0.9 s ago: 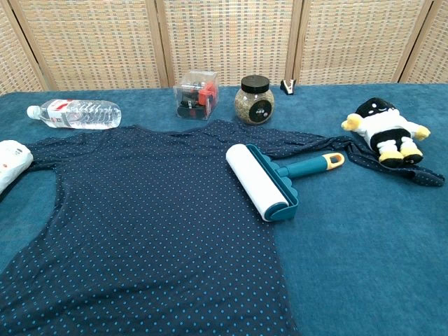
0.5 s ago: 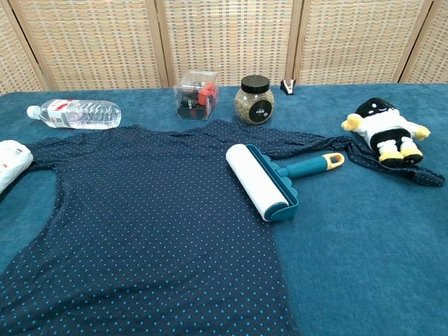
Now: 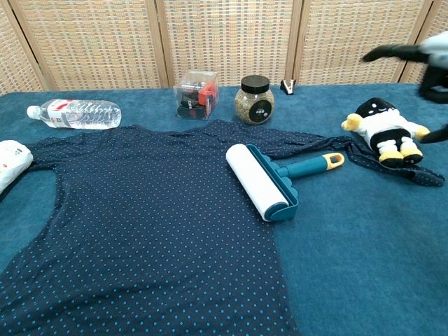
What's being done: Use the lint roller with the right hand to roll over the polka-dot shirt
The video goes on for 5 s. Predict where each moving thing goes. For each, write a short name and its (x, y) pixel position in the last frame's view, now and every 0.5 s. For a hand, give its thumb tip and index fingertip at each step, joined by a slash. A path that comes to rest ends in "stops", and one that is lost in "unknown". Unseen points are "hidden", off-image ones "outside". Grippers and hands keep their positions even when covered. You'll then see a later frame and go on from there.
teal lint roller: (274, 178) (274, 178) (274, 178) (274, 178) (273, 176) (260, 147) (201, 174) (161, 194) (155, 203) (186, 191) (230, 169)
five-fingered robot hand: (421, 140)/(363, 59) (326, 166)/(288, 121) (304, 172)/(280, 148) (306, 177)/(286, 161) (305, 176)/(290, 160) (295, 144)/(279, 127) (242, 158)/(223, 143) (202, 174)/(184, 159) (194, 185)/(177, 170) (223, 178)/(207, 163) (258, 157)/(244, 145)

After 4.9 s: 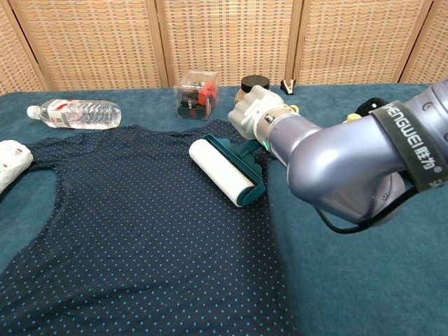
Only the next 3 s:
teal lint roller: (238, 164) (198, 189) (167, 210) (210, 185) (245, 168) (250, 168) (250, 169)
five-fingered robot hand: (266, 152)/(253, 139) (226, 178)/(210, 166) (196, 199)/(177, 187) (238, 177)/(221, 164) (276, 159)/(259, 145) (313, 141)/(287, 96) (354, 121)/(314, 35)

